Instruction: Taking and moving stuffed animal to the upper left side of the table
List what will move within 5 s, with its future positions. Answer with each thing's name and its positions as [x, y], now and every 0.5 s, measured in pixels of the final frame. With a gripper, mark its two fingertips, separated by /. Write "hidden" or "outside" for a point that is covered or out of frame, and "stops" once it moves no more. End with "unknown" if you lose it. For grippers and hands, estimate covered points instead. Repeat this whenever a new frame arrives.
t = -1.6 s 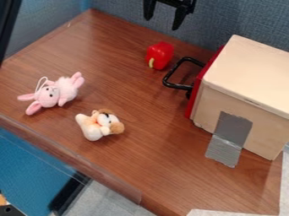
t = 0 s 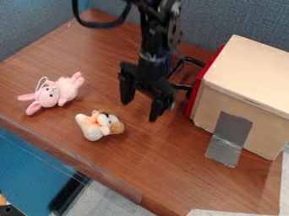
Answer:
cream and brown plush dog: [99, 125] [99, 125] [99, 125] [99, 125] [100, 125] [100, 125] [100, 125] [103, 89] [100, 39] [83, 36] [80, 45]
black robot gripper: [125, 104]/[152, 120] [120, 117]/[144, 134] [124, 115]/[143, 127] [124, 99]/[150, 114] [113, 104]/[139, 119] [99, 115]/[122, 130] [85, 127]/[105, 141] [90, 94]/[108, 102] [87, 45]/[105, 50] [72, 42]/[89, 46] [65, 47]/[89, 53]

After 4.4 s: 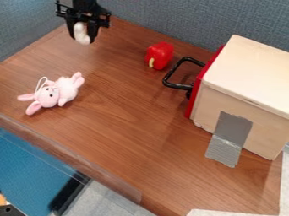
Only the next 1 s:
cream and brown plush dog: [84, 32] [80, 44] [79, 48]
black robot gripper: [74, 38]/[91, 42] [67, 47]/[88, 53] [63, 40]/[90, 46]

